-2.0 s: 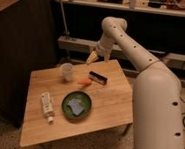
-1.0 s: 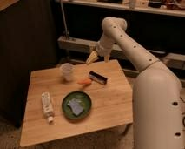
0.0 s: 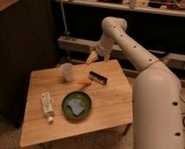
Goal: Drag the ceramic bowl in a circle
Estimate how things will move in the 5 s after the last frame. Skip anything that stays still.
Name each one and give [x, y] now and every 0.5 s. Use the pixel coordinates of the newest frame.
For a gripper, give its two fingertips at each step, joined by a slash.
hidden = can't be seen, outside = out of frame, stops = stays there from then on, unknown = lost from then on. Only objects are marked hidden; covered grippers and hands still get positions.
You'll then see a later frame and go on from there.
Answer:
robot's right gripper: [104, 62]/[88, 65] [104, 62]/[88, 65] [103, 68]/[87, 72] [99, 78]/[83, 82] [99, 85]/[83, 87] [97, 89]/[83, 92] [96, 90]/[85, 93] [96, 90]/[85, 93] [94, 92]/[83, 94] [93, 93]/[83, 96] [89, 95]/[86, 96]

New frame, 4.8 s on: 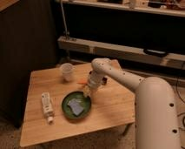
green ceramic bowl: [77, 105] [76, 103] [82, 95] [88, 97] [81, 108] [73, 111] [77, 101] [86, 87] [95, 88] [96, 95] [87, 108]
blue sponge: [76, 107] [75, 105] [80, 96] [86, 98] [80, 110] [71, 113] [74, 103] [84, 89] [92, 90] [93, 97] [85, 110]
orange toy carrot: [85, 82] [85, 82] [82, 80] [83, 80] [84, 81] [84, 81] [82, 80] [80, 79] [82, 79] stops
robot's right gripper: [91, 95]/[85, 97] [88, 93]/[85, 94] [92, 84]/[90, 85] [103, 87]/[100, 88] [94, 99]/[92, 100] [83, 100]/[81, 101] [87, 86]/[85, 88] [99, 77]/[97, 78] [106, 79]/[104, 80] [107, 86]/[105, 87] [103, 99]/[100, 101]

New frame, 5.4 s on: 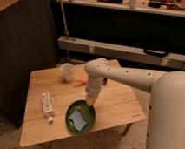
green ceramic bowl: [80, 117] [74, 108] [78, 93] [95, 96] [101, 103] [88, 110] [81, 106] [79, 98] [88, 92] [93, 97] [89, 100]
blue sponge: [78, 120] [72, 110] [75, 95] [93, 97] [99, 106] [85, 113] [78, 108] [76, 100] [86, 94] [90, 99] [87, 102]
robot's right gripper: [90, 103]/[88, 105] [85, 93]/[83, 94] [90, 82]/[88, 83] [107, 85]/[105, 86] [113, 92]/[111, 94] [98, 96]/[96, 98] [84, 95]/[82, 97] [89, 84]/[87, 86] [100, 80]/[98, 81] [103, 85]/[101, 87] [97, 97]/[95, 99]

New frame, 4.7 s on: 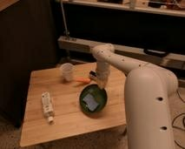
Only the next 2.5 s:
green ceramic bowl: [93, 100] [87, 100] [81, 99] [76, 97] [81, 95] [88, 100]
blue sponge: [91, 102] [84, 102] [78, 102] [73, 100] [78, 97] [85, 103]
robot's right gripper: [103, 89]/[100, 90] [91, 100]/[89, 103] [83, 97]/[81, 99] [85, 86]/[84, 87] [92, 85]/[90, 86] [99, 88]/[97, 90]

